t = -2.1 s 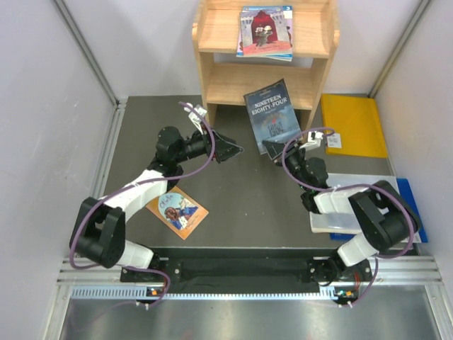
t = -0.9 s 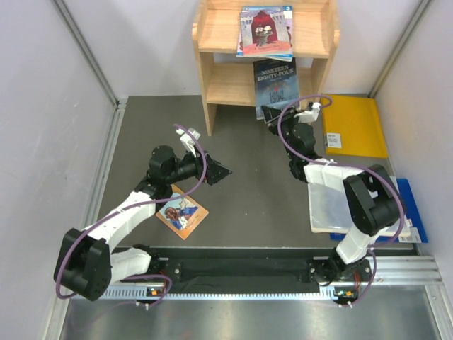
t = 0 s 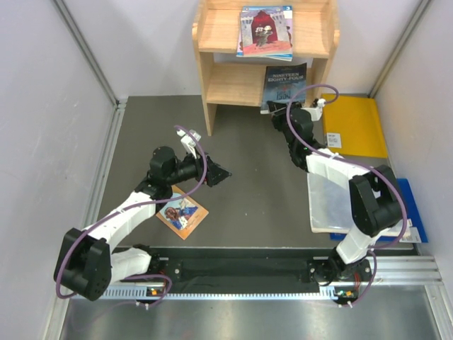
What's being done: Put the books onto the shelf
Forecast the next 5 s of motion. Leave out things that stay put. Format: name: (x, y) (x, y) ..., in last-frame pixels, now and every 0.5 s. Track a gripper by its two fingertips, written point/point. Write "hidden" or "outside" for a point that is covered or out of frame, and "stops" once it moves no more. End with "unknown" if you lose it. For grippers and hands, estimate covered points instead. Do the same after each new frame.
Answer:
dark Nineteen Eighty-Four book: (285, 88) (287, 85) (291, 84) (290, 84) (290, 86) (292, 86) stops
robot's left gripper: (220, 166)/(231, 172) (220, 169)/(231, 174) (220, 171)/(231, 176) (220, 173)/(230, 178) (220, 173)/(231, 178) (221, 174)/(231, 179) (222, 175)/(232, 180) (217, 175)/(230, 179) (187, 186)/(187, 186) (164, 204)/(164, 204) (167, 204)/(167, 204)
robot's right gripper: (270, 103)/(271, 105) (274, 97)/(275, 100) (277, 99)/(277, 101) (273, 98)/(274, 100) (274, 104)/(274, 108) (282, 106)/(283, 110) (283, 99)/(284, 108) (281, 115)/(286, 127) (229, 154)/(248, 150) (205, 198)/(223, 191) (193, 204)/(206, 200)

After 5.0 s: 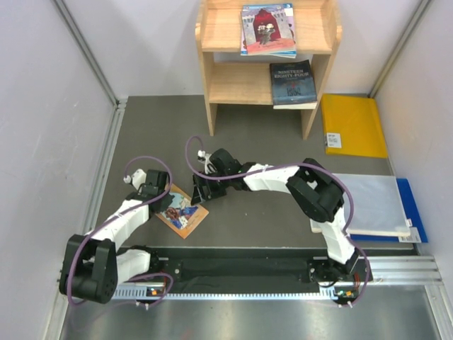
orange Othello book: (178, 210) (172, 212) (170, 212) (169, 212) (173, 206) (187, 189) (201, 176) (210, 179) (214, 169) (223, 157) (237, 150)
robot's left gripper: (167, 204)/(167, 204) (169, 200)/(169, 200) (169, 199)/(169, 199) (171, 197)/(171, 197) (172, 196)/(172, 196) (163, 185)/(179, 175) (178, 181)/(193, 176) (189, 171)/(199, 169) (199, 159)/(199, 159) (202, 146)/(202, 146) (223, 131)/(223, 131)
robot's right gripper: (192, 205)/(204, 201) (184, 213)/(190, 213) (178, 210)/(183, 211) (182, 213)/(184, 213) (181, 212)/(181, 212) (204, 181)/(204, 181) (215, 180)/(215, 180) (220, 181)/(220, 181) (226, 178)/(230, 176) (248, 177)/(260, 179) (241, 180)/(244, 187)

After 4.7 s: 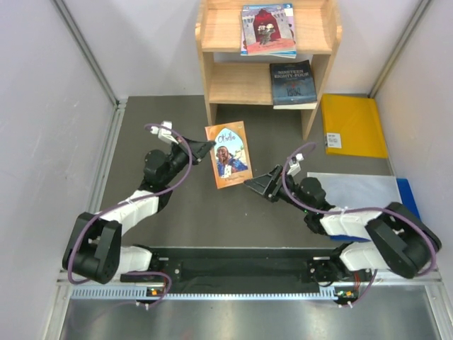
orange Othello book: (229, 155) (245, 146) (248, 150) (255, 138) (268, 89) (271, 94) (277, 96) (286, 87) (290, 83) stops
robot's left gripper: (213, 141)/(213, 141) (229, 132)/(229, 132) (232, 138)/(232, 138) (229, 140)/(232, 140) (223, 156)/(229, 155) (221, 160)/(227, 159) (220, 162)/(227, 161) (220, 163)/(227, 161) (220, 162)/(226, 161) (219, 165)/(226, 164) (218, 168)/(225, 167)
robot's right gripper: (244, 181)/(251, 186) (242, 177)/(244, 186) (247, 166)/(248, 171) (254, 156)/(254, 156) (268, 105)/(268, 105) (268, 110)/(268, 110) (276, 113)/(276, 113) (284, 101)/(284, 101) (286, 91)/(286, 91) (289, 91)/(290, 96) (291, 86)/(293, 96)

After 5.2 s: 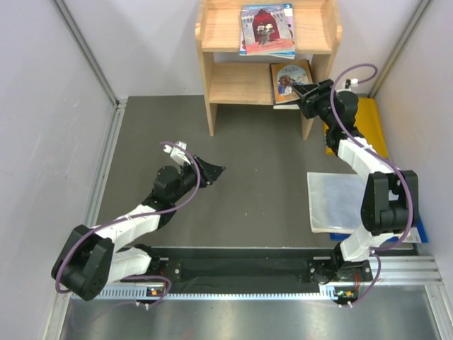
robot's left gripper: (218, 169)/(224, 167) (218, 169)/(224, 168) (219, 170)/(224, 168) (219, 173)/(225, 172) (219, 174)/(225, 173) (219, 175)/(225, 174) (218, 175)/(224, 174) (218, 176)/(224, 175) stops
robot's right gripper: (293, 87)/(296, 98) (299, 83)/(303, 103) (299, 97)/(305, 118) (287, 109)/(299, 123) (286, 120)/(287, 121) (279, 108)/(280, 109) (278, 115)/(279, 116) (274, 90)/(274, 90) (259, 72)/(259, 72) (249, 67)/(249, 67) (238, 62)/(238, 62)

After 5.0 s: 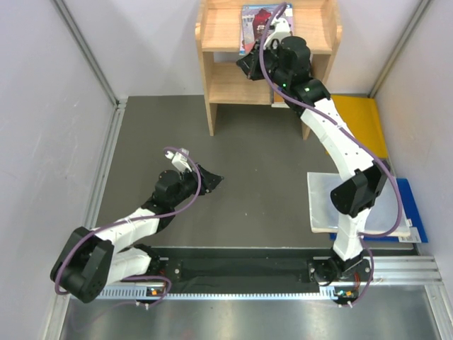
robot's left gripper: (216, 178)/(223, 177) (215, 178)/(222, 177) (214, 179)/(221, 178) (214, 179)/(221, 178) (214, 180)/(221, 179) (214, 180)/(221, 179) (213, 178)/(220, 177) (214, 161)/(221, 161) (211, 166)/(219, 166) (210, 167)/(218, 167) (209, 169)/(217, 169)
robot's right gripper: (237, 62)/(237, 62) (233, 60)/(233, 60) (226, 61)/(227, 61) (237, 71)/(237, 71) (255, 65)/(255, 65) (266, 56)/(266, 56) (274, 79)/(274, 79) (314, 37)/(315, 37) (294, 41)/(295, 41) stops

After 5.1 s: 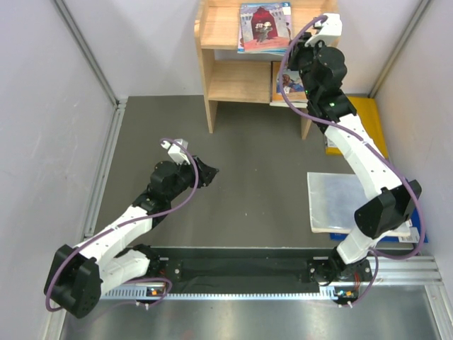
robot's left gripper: (209, 169)/(217, 169) (209, 170)/(217, 170) (209, 171)/(217, 171) (209, 171)/(217, 171) (209, 172)/(217, 172) (209, 174)/(217, 174) (209, 175)/(217, 175) (209, 176)/(217, 175) (208, 174)/(216, 174) (213, 118)/(213, 118) (218, 59)/(218, 59)
robot's right gripper: (292, 41)/(292, 41) (295, 45)/(296, 45) (306, 48)/(307, 49) (300, 39)/(300, 39) (294, 42)/(294, 42) (288, 42)/(289, 42) (283, 42)/(284, 42) (276, 41)/(277, 41) (280, 46)/(280, 46) (304, 37)/(305, 37) (306, 31)/(307, 31)

